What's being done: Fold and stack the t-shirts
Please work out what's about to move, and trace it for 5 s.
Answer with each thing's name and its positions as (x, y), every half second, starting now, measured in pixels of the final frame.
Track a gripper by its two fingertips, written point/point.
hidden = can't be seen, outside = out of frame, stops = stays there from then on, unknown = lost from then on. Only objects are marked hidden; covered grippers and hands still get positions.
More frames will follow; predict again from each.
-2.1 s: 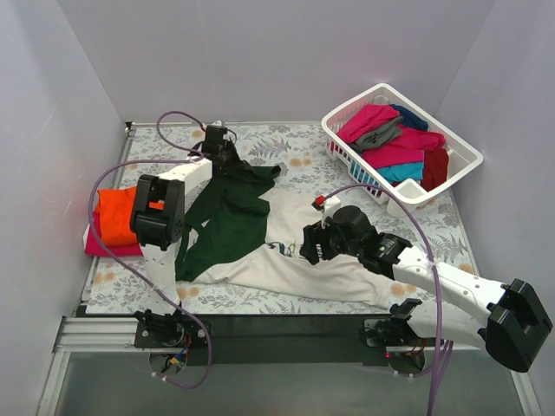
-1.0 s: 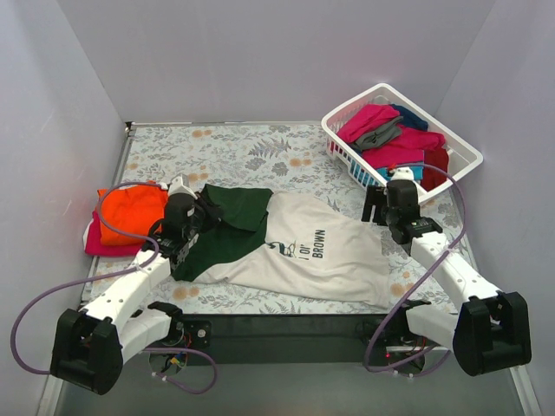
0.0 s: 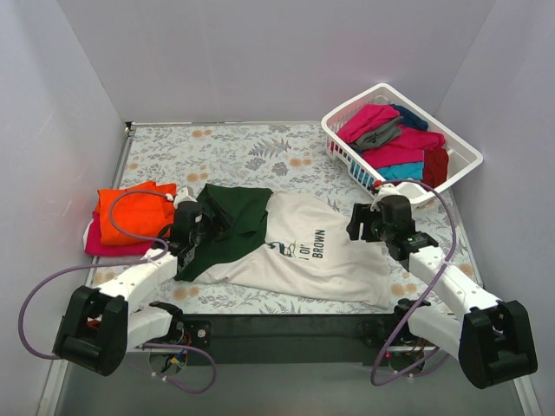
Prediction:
robot's left gripper: (212, 229)/(232, 217) (212, 234)/(233, 223) (239, 209)/(261, 202) (254, 221)/(277, 216) (255, 224)/(277, 219) (254, 225)/(276, 220) (253, 228)/(275, 223) (252, 230)/(274, 225) stops
robot's right gripper: (349, 227)/(368, 226) (361, 224)/(383, 225) (362, 226)/(377, 228) (360, 225)/(362, 225) (361, 235)/(377, 236) (361, 234)/(378, 234) (357, 224)/(374, 224) (353, 220)/(367, 219) (351, 227)/(360, 227) (349, 228)/(363, 227) (334, 217)/(346, 214)

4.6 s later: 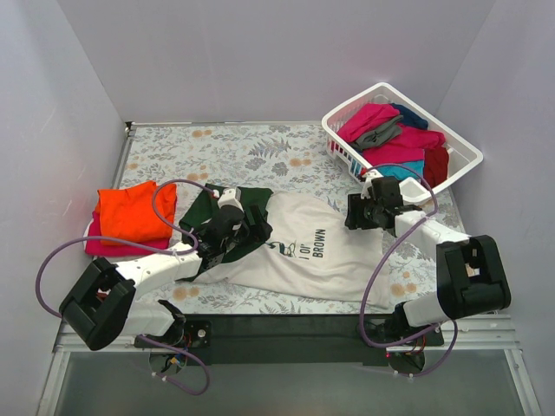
robot's right gripper: (346, 223)/(360, 221) (336, 217)/(341, 216) (323, 226)/(325, 225) (313, 255)/(326, 248) (346, 222)/(365, 220) (338, 251)/(355, 248) (338, 234)/(358, 231) (337, 236)/(343, 235) (334, 228)/(337, 228) (325, 251)/(340, 245) (335, 233)/(351, 231)

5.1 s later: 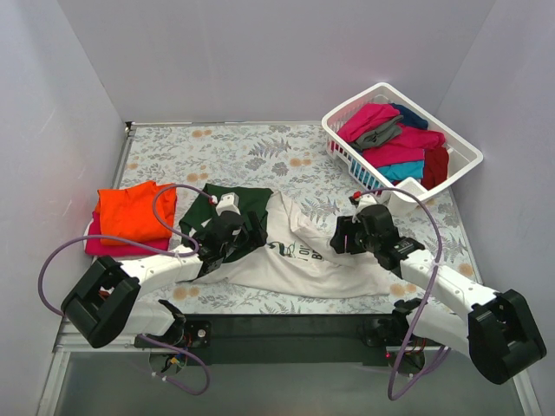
robot's left gripper: (244, 238)/(266, 233) (244, 238)/(266, 234) (244, 238)/(266, 234) (244, 239)/(266, 234) (243, 239)/(266, 234) (242, 239)/(265, 234) (242, 239)/(264, 234) (236, 237)/(261, 232) (211, 226)/(237, 217) (205, 228)/(230, 217) (214, 234)/(227, 228)
robot's right gripper: (331, 241)/(346, 239) (327, 244)/(331, 242) (326, 243)/(328, 242) (325, 265)/(338, 259) (328, 251)/(342, 248) (327, 258)/(340, 256) (326, 261)/(333, 259) (328, 252)/(330, 252) (343, 209)/(345, 209) (355, 191)/(358, 191) (357, 194)/(359, 193)

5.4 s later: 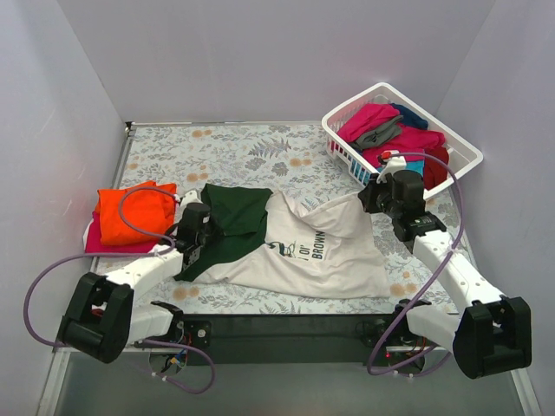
green and white printed t-shirt: (282, 242) (283, 244) (281, 247) (279, 251) (279, 253) (278, 253) (277, 253) (277, 253) (271, 249) (267, 246) (267, 246)
robot's left gripper: (219, 230)/(222, 228) (205, 219)/(208, 218) (195, 221)/(197, 219) (192, 227)/(195, 224) (190, 231)/(192, 229) (166, 237)/(181, 222) (217, 225)/(236, 212) (245, 227)/(268, 218) (231, 224)/(251, 212) (230, 225)/(251, 214) (227, 228)/(248, 218)
robot's right gripper: (359, 193)/(361, 193) (369, 192)/(372, 192) (373, 214)/(376, 214) (374, 232)/(376, 232) (381, 242)/(383, 242) (385, 243)/(400, 243) (368, 237)/(381, 237) (370, 242)/(382, 244) (366, 255)/(378, 257) (358, 249)/(368, 251) (356, 257)/(364, 258)

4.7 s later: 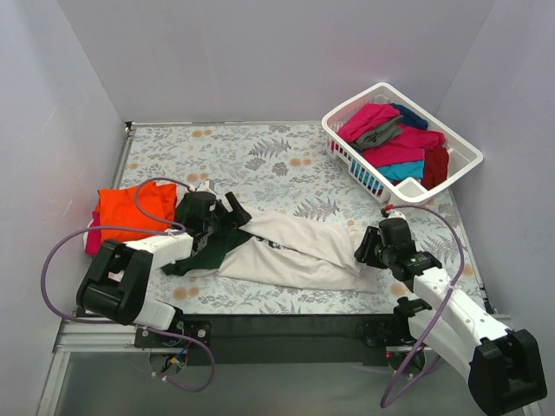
robot's left gripper: (229, 226)/(250, 216) (226, 229)/(247, 219) (223, 229)/(244, 219) (222, 232)/(244, 222) (222, 236)/(244, 226) (221, 235)/(242, 225) (227, 228)/(250, 223) (236, 228)/(244, 227) (239, 227)/(242, 227) (239, 226)/(243, 225) (238, 231)/(242, 231)
robot's right gripper: (356, 253)/(366, 255) (355, 258)/(360, 259) (361, 250)/(363, 250) (372, 236)/(374, 236) (376, 236)/(379, 236) (350, 248)/(360, 247) (349, 250)/(365, 248) (350, 253)/(370, 252) (359, 258)/(362, 258) (356, 255)/(358, 255) (362, 255)/(365, 255)

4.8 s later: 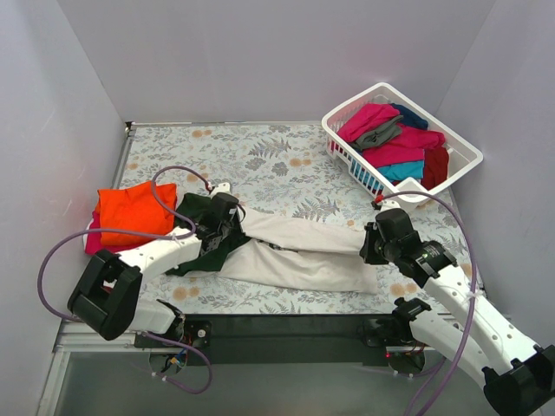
green and white printed t-shirt: (269, 247) (270, 247) (271, 248) (272, 242) (285, 232) (290, 232) (292, 235) (289, 232) (287, 225) (284, 217) (280, 210)
robot's left gripper: (239, 230)/(242, 229) (236, 233)/(241, 232) (216, 238)/(243, 231) (216, 236)/(242, 230) (243, 204)/(267, 203) (238, 201)/(264, 201) (216, 210)/(241, 203) (221, 196)/(246, 190) (241, 167)/(265, 162) (246, 163)/(269, 160) (257, 179)/(280, 175)
robot's right gripper: (360, 252)/(363, 252) (361, 261)/(368, 261) (341, 242)/(359, 239) (330, 255)/(346, 252) (327, 257)/(342, 255) (320, 270)/(337, 266) (313, 248)/(327, 243) (312, 259)/(326, 253) (304, 270)/(319, 264) (296, 242)/(314, 234) (292, 223)/(309, 215)

